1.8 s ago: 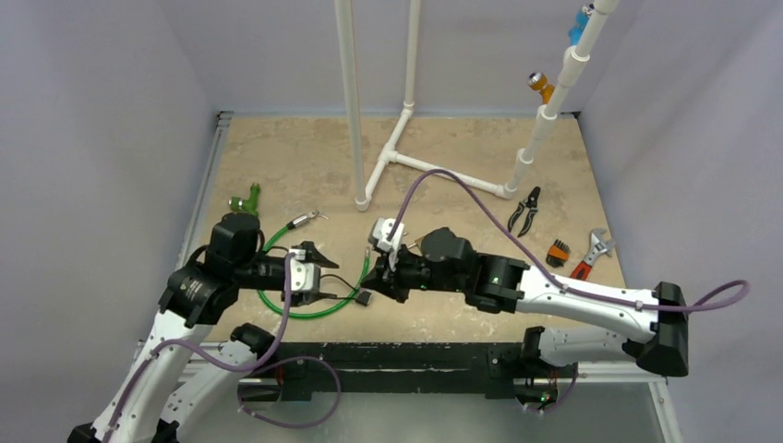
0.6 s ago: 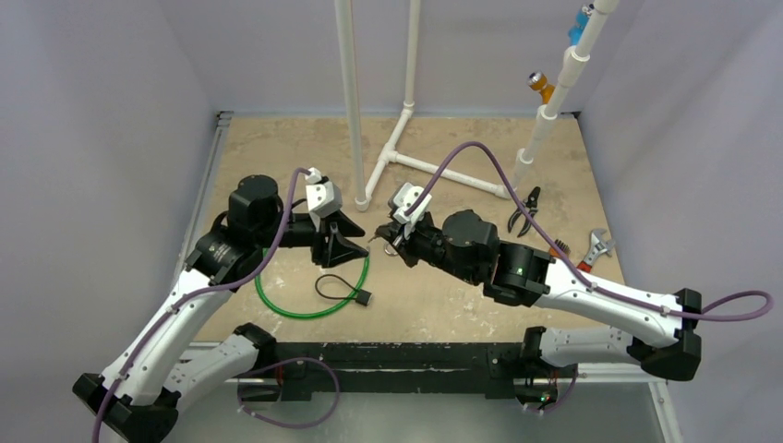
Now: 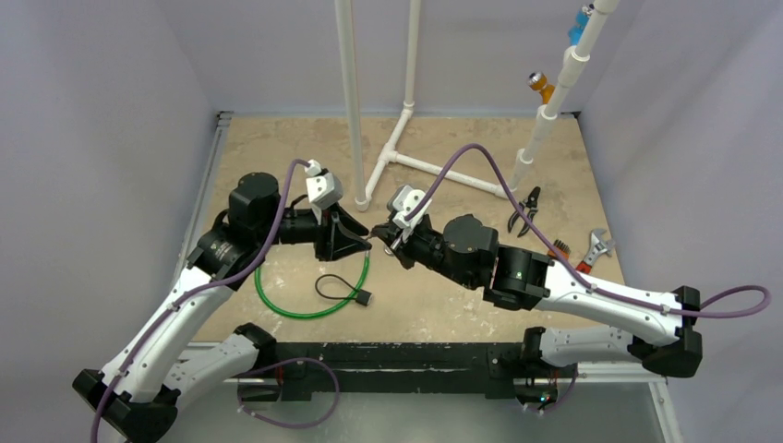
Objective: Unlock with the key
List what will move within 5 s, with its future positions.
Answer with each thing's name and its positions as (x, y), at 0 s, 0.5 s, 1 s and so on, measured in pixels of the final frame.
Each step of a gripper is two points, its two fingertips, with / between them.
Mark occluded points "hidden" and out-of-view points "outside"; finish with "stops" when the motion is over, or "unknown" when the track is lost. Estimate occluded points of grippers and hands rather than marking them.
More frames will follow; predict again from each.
small silver keys: (371, 237) (371, 237) (369, 238) (361, 248) (351, 269) (364, 256) (381, 231) (385, 229) (383, 231) (388, 230) (398, 237)
robot's left gripper: (368, 232)/(372, 243) (372, 241)/(374, 253) (370, 236)/(371, 238) (353, 242)/(353, 244) (347, 265)/(347, 266) (373, 253)/(372, 253) (381, 222)/(380, 222) (381, 220)/(381, 220) (382, 217)/(381, 218) (381, 217)/(381, 217) (387, 208)/(372, 214)
robot's right gripper: (374, 228)/(375, 226) (374, 226)/(375, 225) (373, 228)/(374, 227) (388, 223)/(403, 203) (389, 197)/(393, 184) (394, 227)/(391, 219) (390, 230)/(386, 225) (387, 222)/(384, 221) (384, 225)/(381, 225) (382, 225)/(382, 225) (394, 226)/(394, 226)

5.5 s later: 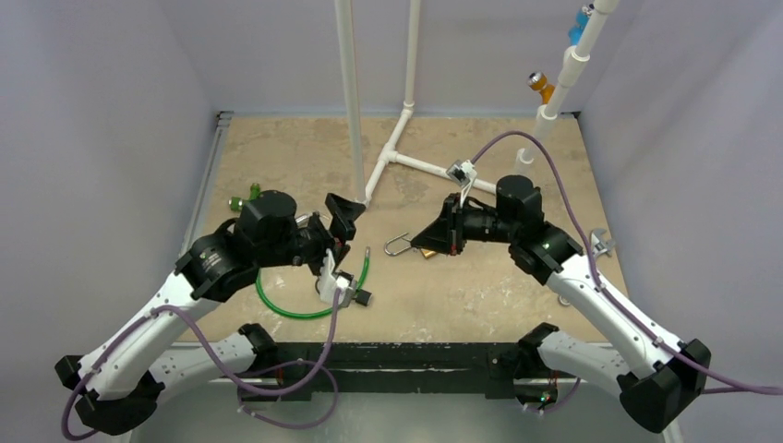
small silver keys: (410, 246) (439, 250) (449, 252) (443, 242) (433, 232) (406, 230) (379, 228) (375, 225) (370, 221) stops
black padlock with cable loop: (344, 290) (344, 290) (344, 290) (335, 252) (321, 211) (323, 207) (325, 202) stops
robot's left gripper: (366, 209)/(352, 248) (367, 281)/(347, 316) (374, 285)/(356, 312) (364, 292)/(360, 298) (372, 208)/(369, 221) (342, 198)/(341, 212) (352, 204)/(349, 217) stops
robot's right gripper: (412, 241)/(413, 240) (440, 242)/(441, 242) (451, 244)/(452, 243) (454, 236)/(455, 235) (436, 226)/(437, 225) (394, 217)/(395, 215) (381, 223)/(382, 221) (377, 216)/(378, 215) (371, 216)/(371, 214) stops

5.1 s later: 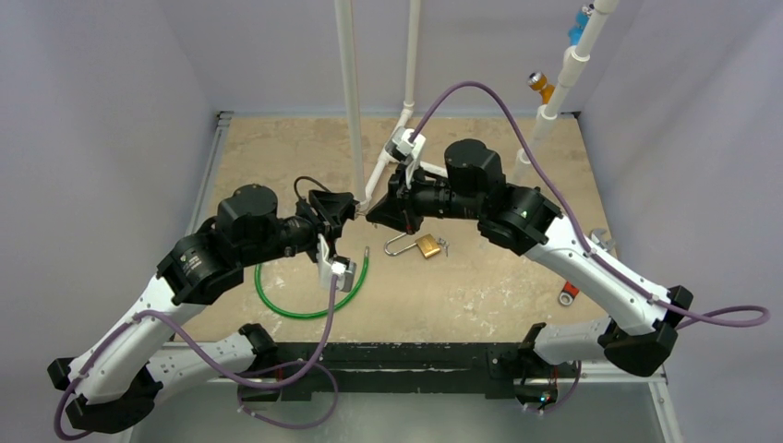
small silver keys: (365, 217) (362, 218) (361, 219) (358, 218) hidden hidden hidden (447, 284) (455, 286) hidden hidden
black padlock with cable loop: (325, 197) (323, 196) (323, 196) (320, 196) (322, 196) (326, 196) (338, 197) (341, 207) (338, 223) (341, 242) (347, 267)
robot's left gripper: (353, 198)/(350, 211) (351, 197)/(348, 209) (353, 201)/(348, 212) (351, 200)/(347, 212) (355, 204)/(351, 215) (358, 198)/(354, 209) (368, 201)/(365, 212) (366, 213)/(363, 223) (363, 227)/(359, 238) (364, 243)/(361, 255) (370, 264)/(367, 275)
robot's right gripper: (367, 214)/(368, 212) (363, 216)/(364, 215) (362, 218)/(363, 216) (358, 217)/(359, 215) (354, 218)/(355, 216) (351, 226)/(362, 210) (366, 212)/(385, 186) (398, 214)/(417, 198) (435, 280)/(454, 276) (446, 285)/(460, 284) (447, 283)/(449, 283)

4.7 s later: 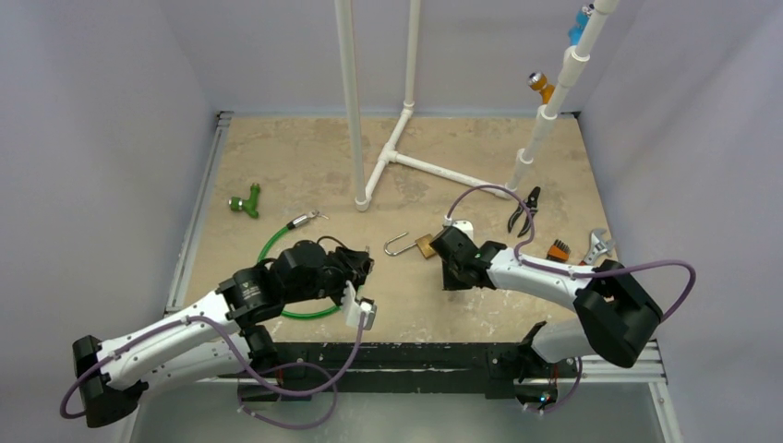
small silver keys: hidden hidden (427, 280) (408, 268) (404, 262) stops
black padlock with cable loop: (344, 253) (351, 278) (360, 285) stops
robot's left gripper: (367, 256)/(363, 267) (374, 278)/(370, 289) (389, 243)/(386, 283) (409, 245)/(406, 280) (408, 262)/(408, 266) (405, 260)/(404, 262) stops
robot's right gripper: (448, 283)/(453, 283) (441, 278)/(442, 278) (429, 276)/(430, 275) (410, 260)/(411, 259) (407, 256)/(408, 255) (408, 257)/(409, 256) (412, 257)/(413, 256) (408, 259)/(413, 252) (411, 252)/(424, 230) (398, 256)/(404, 239) (398, 265)/(404, 249)

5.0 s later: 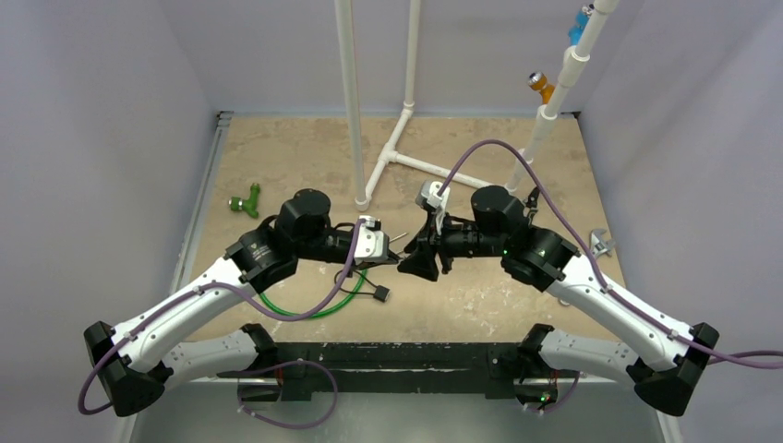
small silver keys: (403, 259) (403, 257) (400, 267) (398, 261) (393, 252) (392, 252) (398, 255) (416, 263) (425, 277) stops
robot's left gripper: (399, 259)/(399, 260) (399, 255)/(399, 256) (398, 226)/(400, 265) (391, 217)/(392, 266) (390, 221)/(396, 265) (392, 232)/(391, 276) (386, 222)/(391, 265) (337, 205)/(360, 232) (314, 216)/(340, 242) (274, 208)/(309, 226) (257, 212)/(292, 218)
robot's right gripper: (399, 265)/(404, 249) (403, 259)/(403, 257) (402, 264)/(402, 263) (400, 262)/(400, 261) (400, 247)/(400, 245) (406, 244)/(406, 242) (396, 246)/(397, 244) (427, 260)/(428, 259) (417, 278)/(427, 274) (416, 225)/(448, 218) (530, 173)/(563, 193)

